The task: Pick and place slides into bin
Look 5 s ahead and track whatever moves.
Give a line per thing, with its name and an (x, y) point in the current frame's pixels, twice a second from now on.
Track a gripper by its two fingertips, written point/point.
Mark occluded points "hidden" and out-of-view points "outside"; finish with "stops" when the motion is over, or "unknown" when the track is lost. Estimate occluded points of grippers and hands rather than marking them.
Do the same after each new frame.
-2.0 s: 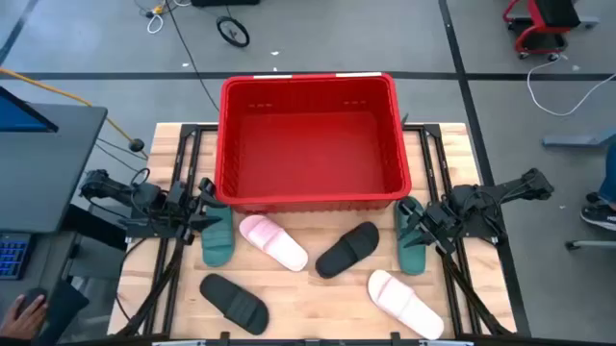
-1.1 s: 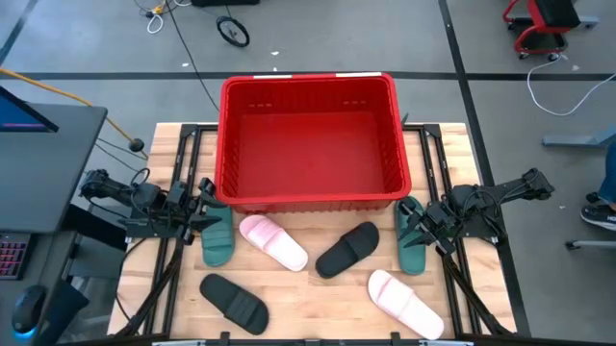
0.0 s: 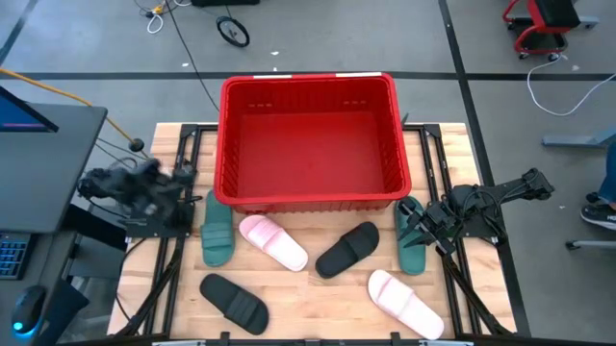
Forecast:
green slide: (411, 235) (411, 235) (411, 235) (411, 235) (411, 235) (411, 235) (411, 233) (408, 240) (400, 265) (383, 160) (361, 121)
robot's left gripper: (189, 174)/(179, 184) (182, 143)/(182, 163) (233, 135)/(237, 155) (256, 150)/(258, 168) (255, 150)/(257, 167) (256, 150)/(257, 167) (256, 152)/(258, 169) (256, 152)/(258, 169) (255, 150)/(257, 167) (255, 149)/(256, 166) (251, 140)/(253, 157)
robot's right gripper: (403, 247)/(398, 241) (403, 247)/(398, 241) (428, 219)/(421, 213) (436, 312)/(430, 307) (437, 331)/(432, 324) (415, 282)/(413, 271) (415, 274)/(415, 256) (416, 267)/(415, 260) (433, 295)/(433, 294) (422, 165)/(422, 164) (373, 146)/(373, 145)

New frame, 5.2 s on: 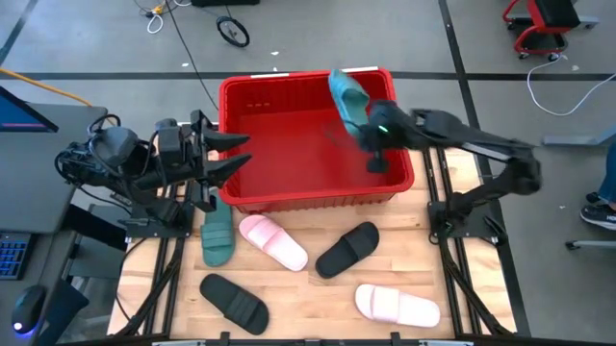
green slide: (352, 106) (358, 120) (360, 125) (362, 128) stops
green slide: (218, 229) (218, 229) (218, 229) (218, 229) (218, 229) (218, 229) (218, 229) (218, 229) (218, 225) (218, 231) (241, 253)
robot's left gripper: (250, 138)/(251, 155) (251, 140)/(252, 157) (252, 141)/(253, 158) (253, 144)/(255, 161) (257, 151)/(258, 167) (253, 238)/(257, 247) (231, 269)/(243, 271) (223, 260)/(234, 260) (215, 258)/(226, 260) (216, 258)/(217, 259) (232, 286)/(233, 287)
robot's right gripper: (360, 136)/(360, 136) (358, 146)/(358, 145) (358, 144)/(358, 144) (373, 147)/(374, 144) (375, 151)/(378, 143) (371, 162)/(374, 153) (387, 174)/(387, 163) (378, 180)/(378, 170) stops

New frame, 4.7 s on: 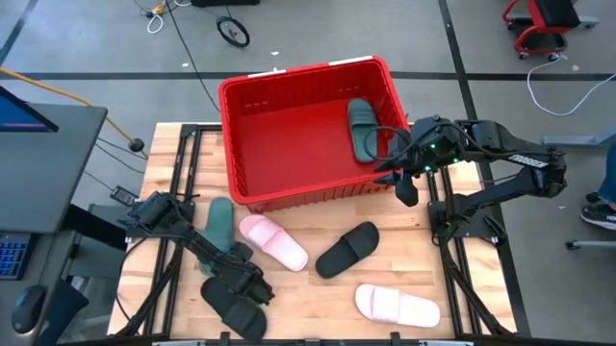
green slide: (218, 236) (257, 264) (312, 239) (332, 222) (332, 218) (341, 207) (350, 195) (359, 127) (340, 114) (338, 122) (336, 130)
robot's left gripper: (220, 270)/(221, 271) (240, 303)/(241, 304) (285, 270)/(285, 271) (298, 247)/(298, 248) (295, 240)/(295, 241) (297, 237)/(297, 239) (287, 210)/(291, 226) (295, 184)/(304, 199) (304, 182)/(310, 193) stops
robot's right gripper: (374, 182)/(374, 172) (373, 189)/(372, 179) (363, 230)/(356, 219) (354, 223)/(346, 207) (366, 221)/(357, 205) (353, 204)/(351, 198) (380, 206)/(379, 201) (383, 150)/(386, 146) (350, 139)/(353, 137) (344, 149)/(352, 144) (333, 131)/(342, 127)

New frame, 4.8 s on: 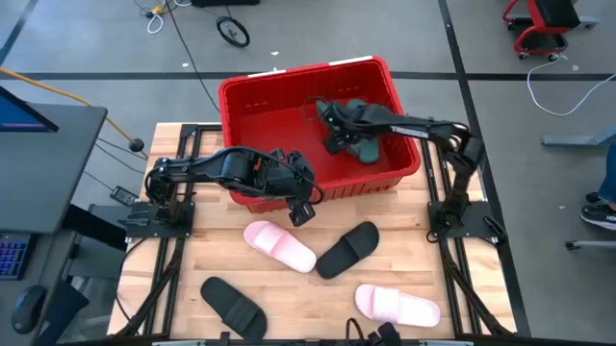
green slide: (340, 127) (330, 135) (324, 140) (324, 140) (324, 140) (326, 139) (329, 136) stops
robot's left gripper: (304, 183)/(308, 192) (304, 187)/(309, 195) (300, 178)/(303, 181) (302, 155)/(302, 155) (302, 145)/(302, 145) (303, 148)/(303, 148) (319, 124)/(319, 124) (327, 134)/(327, 134) (330, 182)/(330, 183) (322, 241)/(324, 245) (314, 264)/(320, 272)
robot's right gripper: (341, 140)/(351, 135) (337, 129)/(341, 127) (325, 140)/(326, 140) (372, 109)/(372, 109) (394, 117)/(394, 117) (386, 130)/(386, 129) (386, 129)/(386, 129) (379, 154)/(379, 154) (388, 227)/(388, 226) (381, 258)/(382, 250) (371, 246)/(376, 237)

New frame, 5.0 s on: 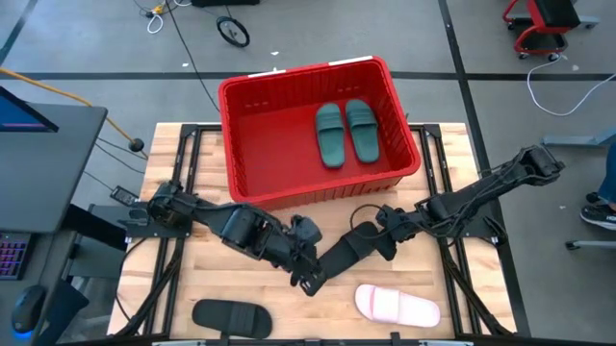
black slide: (347, 250) (344, 253) (341, 257) (341, 263) (354, 264) (363, 205) (332, 155) (304, 127) (307, 127) (309, 127) (304, 125)
robot's left gripper: (314, 264)/(320, 272) (327, 286)/(332, 294) (329, 291)/(333, 298) (330, 290)/(333, 296) (337, 295)/(340, 299) (337, 261)/(338, 262) (327, 218)/(328, 220) (297, 207)/(297, 208) (282, 205)/(282, 206) (281, 203)/(281, 205) (283, 194)/(283, 195)
robot's right gripper: (371, 246)/(376, 237) (365, 245)/(370, 238) (357, 253)/(361, 247) (352, 258)/(353, 256) (376, 267)/(376, 267) (387, 206)/(386, 205) (347, 157)/(347, 157) (309, 129)/(309, 129) (316, 132)/(316, 132) (320, 131)/(320, 131) (303, 115)/(303, 112)

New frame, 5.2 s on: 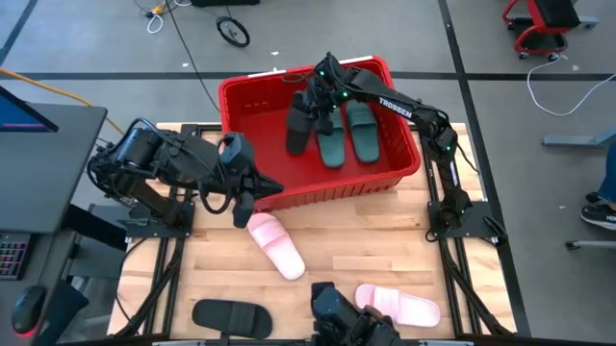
robot's left gripper: (283, 189)/(284, 190) (283, 185)/(284, 187) (282, 174)/(282, 174) (279, 120)/(281, 123) (295, 126)/(303, 133) (302, 139)/(308, 148) (296, 134)/(297, 135) (310, 143)/(311, 144) (290, 147)/(291, 147) (310, 145)/(315, 146) (315, 138)/(326, 137)
robot's right gripper: (305, 120)/(304, 113) (308, 110)/(311, 97) (322, 127)/(325, 119) (328, 114)/(328, 113) (362, 117)/(363, 116) (369, 125)/(369, 124) (366, 126)/(366, 126) (367, 127)/(367, 126) (367, 127)/(367, 126) (372, 132)/(372, 132) (383, 142)/(383, 141)

